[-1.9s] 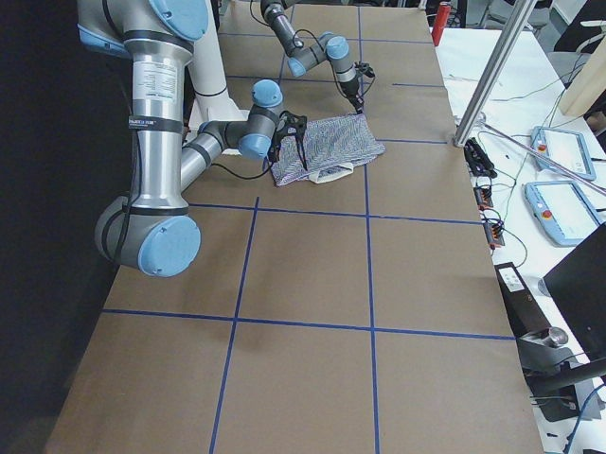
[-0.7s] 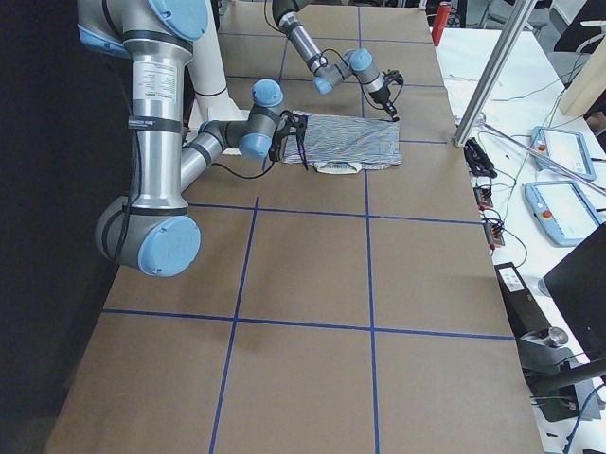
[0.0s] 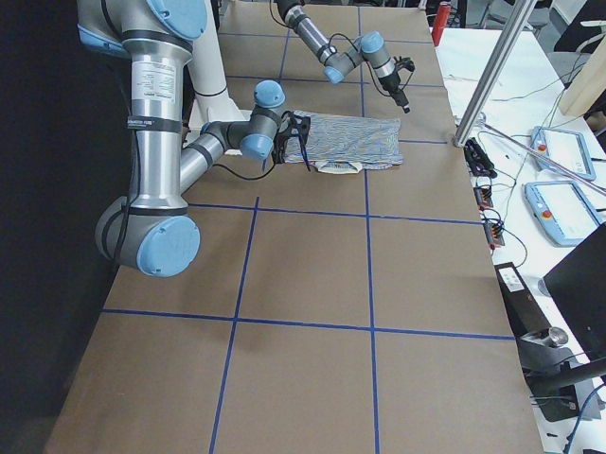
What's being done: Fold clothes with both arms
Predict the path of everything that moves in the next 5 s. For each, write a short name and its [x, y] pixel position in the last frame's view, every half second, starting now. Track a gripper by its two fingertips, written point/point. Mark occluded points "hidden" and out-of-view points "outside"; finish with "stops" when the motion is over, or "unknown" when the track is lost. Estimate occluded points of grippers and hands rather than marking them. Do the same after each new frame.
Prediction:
robot's left gripper: [400, 108]/[406, 114] [383, 94]/[390, 101] [360, 80]/[365, 86] [354, 79]/[358, 86] stops
robot's right gripper: [287, 139]/[282, 161] [293, 144]/[289, 165] [296, 139]/[294, 154] [294, 142]/[296, 155] [296, 149]/[300, 161] [297, 153]/[301, 165] [297, 156]/[301, 168] [300, 161]/[305, 172] [301, 170]/[306, 183] [306, 154]/[311, 167] [298, 154]/[304, 166]

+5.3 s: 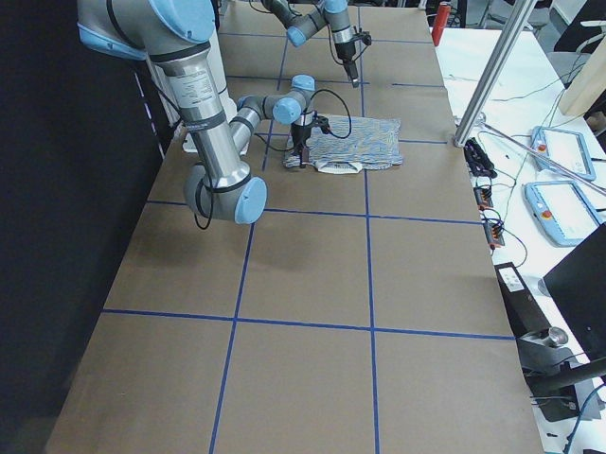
robot's right gripper: [297, 156]/[302, 168] [297, 159]/[302, 171] [300, 161]/[306, 174] [302, 169]/[307, 181] [312, 159]/[317, 173] [324, 151]/[329, 164] [324, 157]/[330, 168] [324, 161]/[329, 172] [332, 173]/[338, 185] [341, 165]/[349, 178] [357, 150]/[365, 162]

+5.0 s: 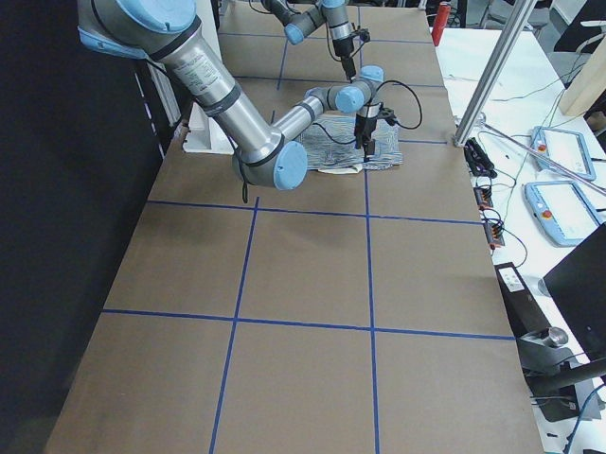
robot's left gripper: [350, 81]/[354, 87] [349, 82]/[352, 87] [349, 82]/[352, 87] [348, 82]/[352, 87] [349, 81]/[352, 87] [348, 77]/[351, 82] [334, 84]/[339, 89] [304, 104]/[312, 111] [303, 117]/[313, 125] stops
robot's right gripper: [357, 150]/[365, 162] [357, 154]/[365, 166] [355, 158]/[363, 170] [356, 161]/[364, 173] [363, 174]/[373, 186] [372, 168]/[382, 181] [366, 152]/[374, 168] [349, 141]/[352, 159] [345, 137]/[346, 155] stops

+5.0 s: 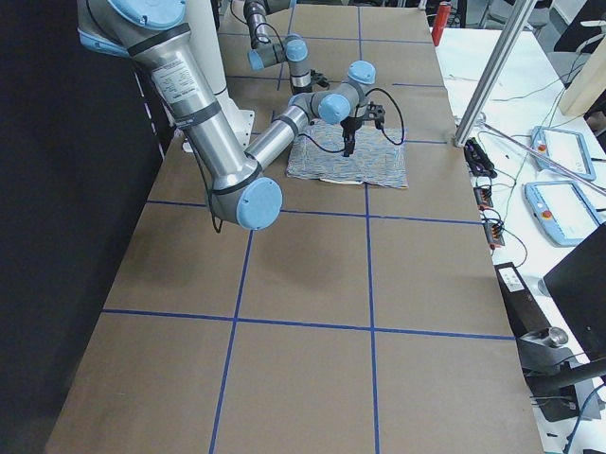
robot's left gripper: [304, 120]/[312, 126] [306, 123]/[309, 124] [304, 120]/[304, 120] [298, 120]/[299, 122] [293, 117]/[301, 124] [292, 118]/[300, 126] [294, 121]/[298, 125] [296, 123]/[296, 123] stops
robot's right gripper: [344, 138]/[346, 156] [344, 138]/[346, 156] [344, 138]/[346, 156] [343, 138]/[344, 156] [343, 137]/[344, 156] [343, 138]/[344, 156] [343, 138]/[344, 157] [343, 138]/[344, 156] [334, 132]/[330, 150] [315, 130]/[304, 144] [304, 145]/[291, 159]

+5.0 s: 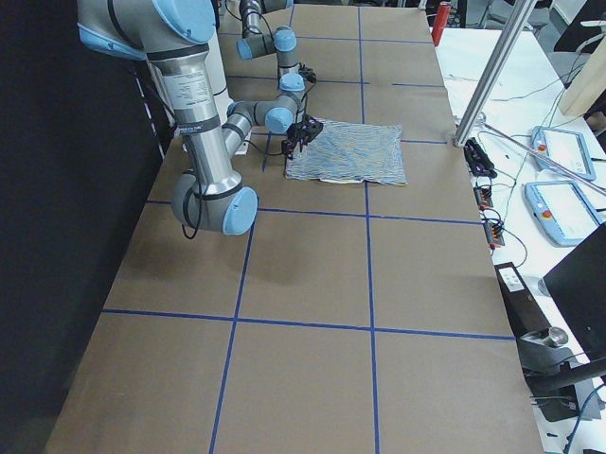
robot's right gripper: [304, 145]/[291, 159] [302, 155]/[288, 168] [301, 159]/[288, 171] [299, 161]/[287, 171] [297, 162]/[290, 168] [296, 157]/[293, 160] [296, 157]/[295, 157] [297, 157]/[291, 162] [301, 154]/[288, 166] [301, 155]/[289, 167] [296, 162]/[295, 163]

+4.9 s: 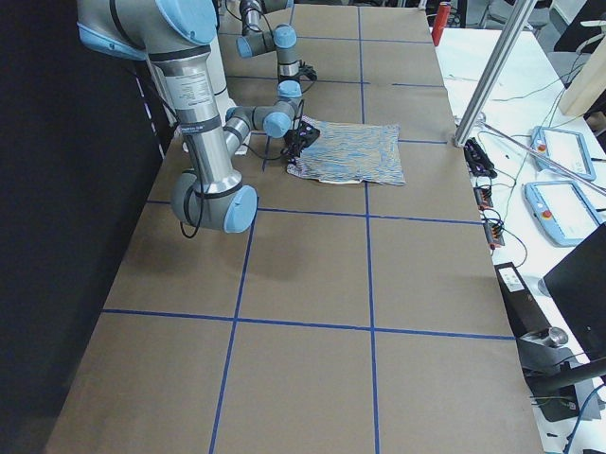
striped shirt: [346, 150] [345, 150] [341, 149] [329, 144] [323, 141] [329, 143] [337, 145] [346, 147] stops
robot's left gripper: [294, 117]/[295, 117] [294, 117]/[295, 117] [292, 115]/[292, 115] [272, 104]/[272, 104] [272, 95]/[272, 95] [300, 97]/[300, 97] [322, 97]/[322, 97] [355, 91]/[363, 94] [356, 87]/[366, 93] [352, 96]/[363, 101] [353, 94]/[364, 100]
robot's right gripper: [298, 160]/[293, 164] [296, 161]/[295, 162] [295, 155]/[294, 156] [282, 144]/[281, 145] [280, 134]/[279, 135] [301, 134]/[300, 135] [325, 136]/[325, 137] [373, 149]/[372, 155] [386, 148]/[385, 164] [383, 142]/[383, 159] [354, 130]/[356, 144]

